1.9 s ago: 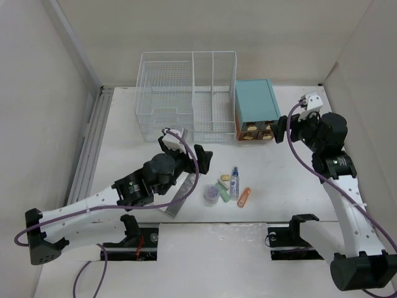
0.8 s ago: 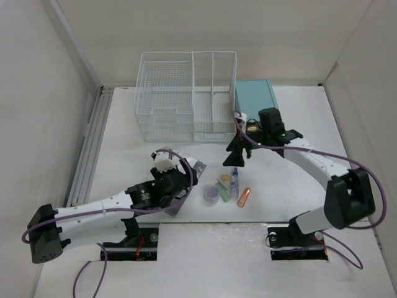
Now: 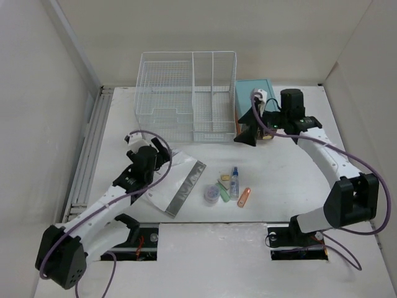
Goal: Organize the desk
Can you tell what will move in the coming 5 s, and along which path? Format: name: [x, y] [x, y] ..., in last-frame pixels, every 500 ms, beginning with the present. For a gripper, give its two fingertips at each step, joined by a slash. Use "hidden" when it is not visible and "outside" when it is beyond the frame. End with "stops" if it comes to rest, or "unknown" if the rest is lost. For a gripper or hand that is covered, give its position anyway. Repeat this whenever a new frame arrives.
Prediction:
white booklet with grey spine: [172, 183] [172, 183] [172, 183] [172, 183] [172, 183] [173, 184] [175, 185] [173, 181] [169, 167] [172, 160] [173, 160]
robot's left gripper: [150, 156]/[166, 149] [151, 135]/[167, 135] [159, 148]/[171, 150] [163, 155]/[175, 159] [157, 153]/[170, 158] [165, 157]/[175, 162] [173, 157]/[174, 158] [168, 149]/[170, 150] [164, 141]/[165, 141] [167, 136]/[168, 137] [168, 136]/[170, 137]
robot's right gripper: [233, 139]/[237, 122] [246, 141]/[247, 125] [249, 143]/[248, 126] [249, 145]/[249, 127] [251, 146]/[250, 128] [252, 146]/[252, 128] [252, 146]/[251, 128] [253, 146]/[252, 129] [240, 150]/[237, 135] [221, 168]/[213, 156] [213, 147]/[219, 124]

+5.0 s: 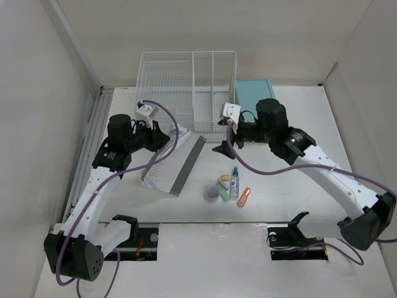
white booklet with grey spine: [173, 160] [176, 156] [176, 155] [177, 155] [180, 155] [195, 133] [205, 122] [213, 104] [218, 72] [221, 67] [218, 73]
robot's left gripper: [168, 136]/[170, 137] [169, 134]/[170, 135] [170, 137]/[171, 138] [172, 137]/[174, 138] [173, 134]/[174, 135] [167, 122]/[173, 129] [156, 118]/[174, 140] [159, 115]/[177, 138] [159, 117]/[176, 140] [160, 119]/[177, 143] [161, 123]/[177, 146]
robot's right gripper: [213, 147]/[219, 124] [220, 141]/[228, 128] [209, 147]/[212, 134] [201, 151]/[199, 137] [200, 149]/[200, 148] [214, 133]/[213, 132] [228, 116]/[227, 114] [236, 107]/[236, 106] [233, 63]/[234, 62] [232, 73]/[233, 72] [227, 82]/[229, 81]

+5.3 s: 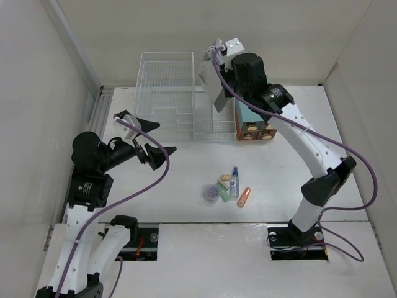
white booklet with grey spine: [215, 77] [208, 82] [203, 87] stops
robot's left gripper: [161, 124]/[177, 147] [161, 126]/[177, 150] [162, 130]/[178, 153] [162, 131]/[177, 154] [162, 132]/[177, 154] [163, 131]/[178, 153] [180, 141]/[182, 143] [184, 149]/[199, 155] [183, 143]/[202, 148] stops
robot's right gripper: [223, 81]/[225, 81] [204, 84]/[206, 83] [201, 88]/[203, 87] [207, 90]/[208, 90] [199, 89]/[210, 88] [205, 80]/[211, 78] [258, 102]/[278, 98] [247, 139]/[261, 139] [242, 131]/[255, 133] [241, 129]/[254, 131] [243, 127]/[254, 129]

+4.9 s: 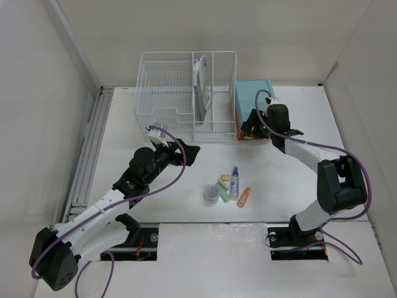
small clear drawer with gold handle: [251, 126] [252, 129] [254, 133] [254, 137] stops
robot's left gripper: [180, 143]/[199, 147] [181, 143]/[200, 147] [181, 143]/[199, 147] [183, 147]/[201, 151] [186, 149]/[202, 153] [193, 160]/[194, 160] [187, 159]/[188, 159] [184, 162]/[186, 162] stops
robot's right gripper: [242, 127]/[254, 129] [247, 128]/[254, 130] [250, 139]/[258, 140] [246, 152]/[261, 150] [234, 169]/[242, 162] [217, 188]/[216, 171] [222, 195]/[215, 176] [215, 200]/[208, 185] [209, 199]/[203, 186] [219, 162]/[219, 147] [243, 126]/[252, 114]

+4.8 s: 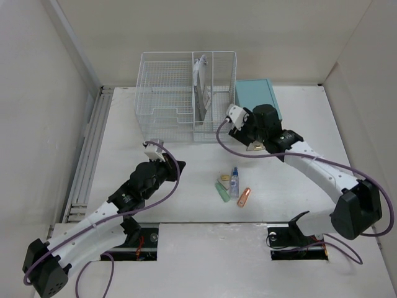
small clear drawer with gold handle: [254, 137] [254, 137] [254, 137] [254, 137] [254, 137] [254, 136] [253, 132] [252, 129] stops
robot's left gripper: [183, 162]/[185, 162] [184, 162]/[185, 162] [186, 162]/[187, 162] [186, 161]/[187, 162] [208, 160]/[215, 162] [245, 155]/[252, 159] [251, 150]/[258, 153] [246, 135]/[255, 136] [245, 134]/[254, 134] stops
robot's right gripper: [237, 134]/[245, 121] [248, 125]/[259, 114] [249, 133]/[258, 122] [248, 140]/[257, 126] [270, 116]/[270, 116] [289, 109]/[289, 109] [284, 113]/[284, 113] [277, 123]/[281, 121] [269, 134]/[274, 135] [265, 130]/[272, 132] [265, 125]/[272, 128]

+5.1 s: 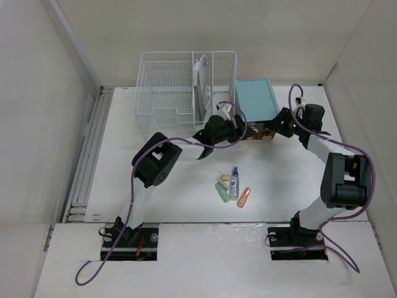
small clear drawer with gold handle: [270, 125] [270, 125] [270, 125] [272, 132] [275, 138] stops
robot's left gripper: [246, 134]/[254, 131] [245, 133]/[254, 130] [243, 133]/[252, 130] [243, 133]/[252, 130] [243, 134]/[252, 130] [241, 133]/[250, 130] [238, 127]/[249, 124] [243, 138]/[245, 138] [219, 170]/[221, 170] [196, 187]/[205, 188] [193, 189]/[202, 190]
robot's right gripper: [265, 125]/[272, 128] [265, 125]/[271, 128] [265, 125]/[271, 128] [268, 138]/[274, 140] [272, 152]/[279, 153] [265, 156]/[278, 157] [266, 156]/[278, 157] [267, 155]/[268, 155] [237, 156]/[246, 135] [237, 159]/[237, 159] [229, 169]/[238, 163]

